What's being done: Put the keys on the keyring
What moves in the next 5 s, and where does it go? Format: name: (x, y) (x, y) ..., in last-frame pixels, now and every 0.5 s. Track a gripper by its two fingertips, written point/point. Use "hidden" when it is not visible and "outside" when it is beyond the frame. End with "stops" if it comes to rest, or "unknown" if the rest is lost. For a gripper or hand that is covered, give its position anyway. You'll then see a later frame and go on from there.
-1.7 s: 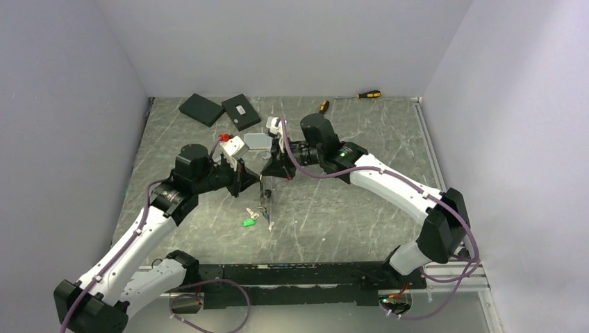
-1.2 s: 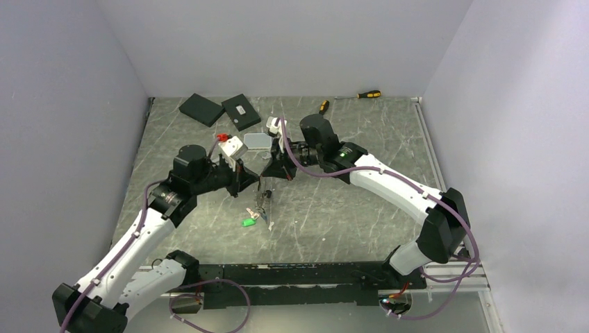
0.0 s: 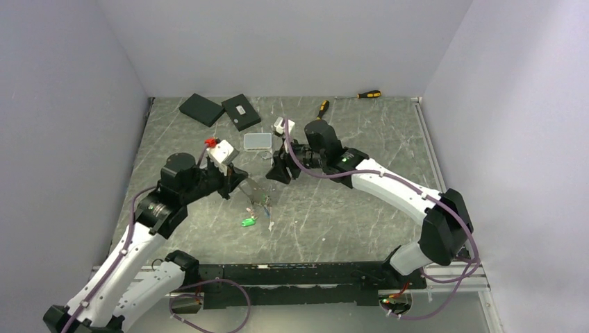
large metal keyring with tagged keys: (255, 190) (215, 182) (217, 180) (214, 179) (214, 182) (216, 180) (217, 179) (224, 182) (238, 187) (258, 197) (263, 195)
key with black tag: (261, 199) (261, 199) (261, 199) (261, 199) (261, 199) (261, 199) (260, 199) (262, 196) (266, 192) stops
robot's left gripper: (247, 173)/(247, 173) (206, 160)/(206, 160) (204, 160)/(204, 160) (205, 160)/(205, 160) (205, 160)/(205, 160) (205, 160)/(205, 160) (206, 160)/(206, 160) (208, 160)/(208, 160) (239, 170)/(239, 170) (255, 181)/(255, 181) (257, 183)/(257, 183)
robot's right gripper: (266, 176)/(272, 166) (270, 202)/(275, 192) (263, 210)/(265, 205) (260, 207)/(262, 205) (258, 209)/(261, 203) (256, 203)/(258, 200) (257, 204)/(257, 203) (262, 200)/(262, 200) (265, 185)/(265, 185) (268, 180)/(268, 180) (263, 184)/(263, 184)

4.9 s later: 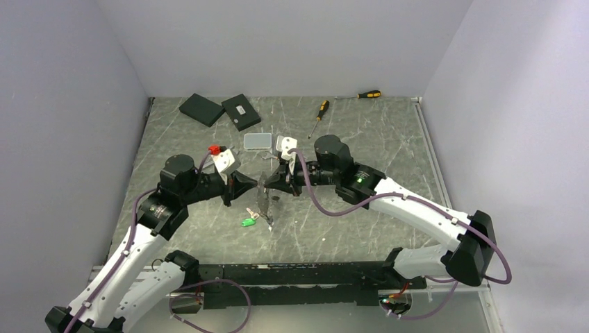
robot's right gripper: (264, 184)/(264, 184) (261, 186)/(261, 185) (263, 177)/(263, 177) (262, 177)/(262, 177) (262, 176)/(262, 176) (261, 178)/(261, 178) (262, 183)/(263, 175) (275, 187)/(275, 175) (269, 182)/(269, 174) (264, 181)/(263, 176) (263, 179)/(263, 179)

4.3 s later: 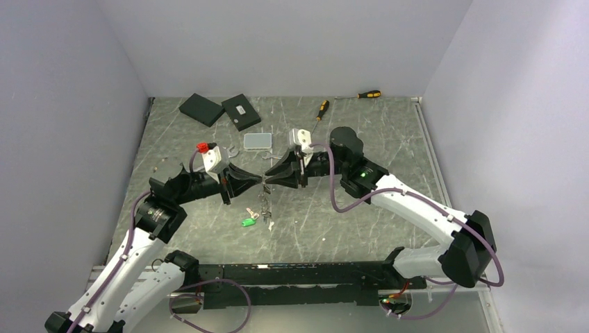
large metal keyring with tagged keys: (265, 198) (269, 191) (273, 185) (277, 180) (281, 181) (284, 182) (286, 184) (282, 185) (284, 186) (288, 188) (291, 188)
key with black tag: (266, 189) (270, 185) (275, 182) (280, 180) (291, 189) (296, 194) (297, 195) (292, 187) (291, 187) (296, 191) (302, 192)
robot's left gripper: (261, 178)/(261, 178) (261, 178)/(261, 178) (256, 168)/(264, 186) (251, 162)/(265, 175) (272, 170)/(289, 186) (277, 167)/(290, 182) (283, 169)/(286, 173) (285, 172)/(285, 172) (288, 176)/(288, 176) (288, 179)/(290, 181) (291, 180)/(291, 181)
robot's right gripper: (265, 181)/(265, 174) (263, 180)/(263, 179) (267, 173)/(267, 173) (279, 163)/(279, 163) (283, 166)/(283, 165) (284, 167)/(284, 167) (283, 166)/(283, 166) (284, 167)/(284, 167) (290, 173)/(290, 173) (293, 177)/(293, 177) (295, 178)/(295, 178)

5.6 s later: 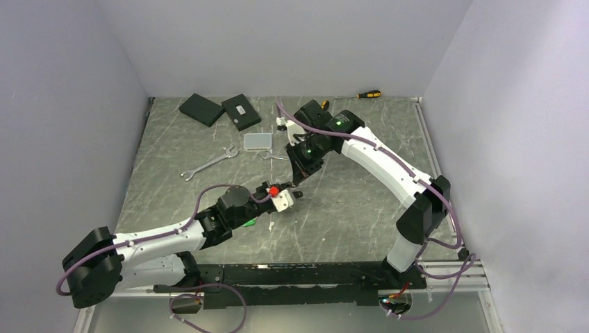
robot's left gripper: (290, 183)/(291, 184) (289, 182)/(289, 182) (287, 173)/(287, 174) (288, 171)/(289, 172) (288, 169)/(289, 170) (290, 168)/(290, 169) (290, 168)/(290, 169) (294, 172)/(294, 172) (297, 181)/(298, 182) (296, 185)/(297, 186) (292, 175)/(293, 175)
robot's right gripper: (296, 182)/(296, 182) (288, 175)/(297, 170) (292, 173)/(301, 168) (287, 163)/(293, 160) (286, 163)/(293, 160) (289, 162)/(290, 162) (290, 163)/(291, 163) (294, 168)/(294, 168) (298, 179)/(298, 179) (295, 188)/(301, 184) (297, 174)/(306, 167)

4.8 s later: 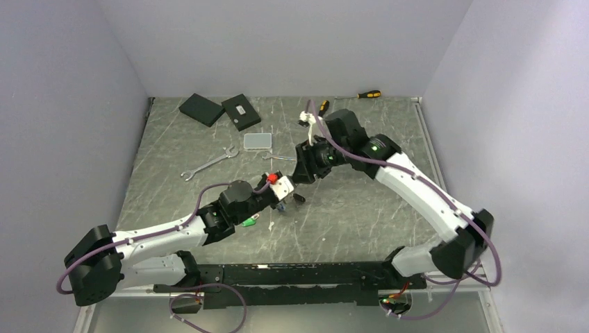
robot's right gripper: (292, 179)/(301, 173) (297, 173)/(305, 166) (298, 173)/(303, 166) (297, 169)/(300, 165) (297, 170)/(298, 168) (300, 168)/(300, 168) (298, 170)/(299, 170) (295, 175)/(295, 175) (296, 181)/(296, 180) (296, 189)/(296, 189) (295, 187)/(295, 187)

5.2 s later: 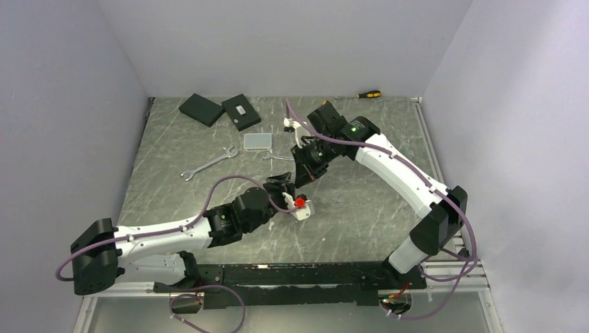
large metal keyring with tagged keys: (293, 192) (298, 189) (306, 188) (303, 183) (312, 186) (306, 182) (298, 181) (290, 184) (309, 200) (315, 204) (315, 204)
key with black tag: (302, 197) (303, 192) (311, 195) (304, 204) (322, 198) (309, 195) (300, 198) (303, 208) (329, 222) (336, 226) (336, 226)
robot's left gripper: (290, 172)/(294, 182) (281, 165)/(290, 182) (289, 173)/(299, 199) (294, 167)/(306, 192) (301, 171)/(312, 193) (307, 175)/(307, 175) (299, 176)/(299, 177) (305, 177)/(305, 177) (296, 170)/(312, 173) (252, 158)/(276, 159) (192, 141)/(224, 146)
robot's right gripper: (296, 186)/(297, 186) (310, 179)/(310, 179) (311, 173)/(311, 173) (309, 172)/(309, 172) (308, 167)/(308, 167) (308, 168)/(308, 168) (301, 165)/(313, 157) (328, 150)/(348, 145) (345, 138)/(369, 137) (338, 139)/(363, 138) (352, 128)/(380, 132)

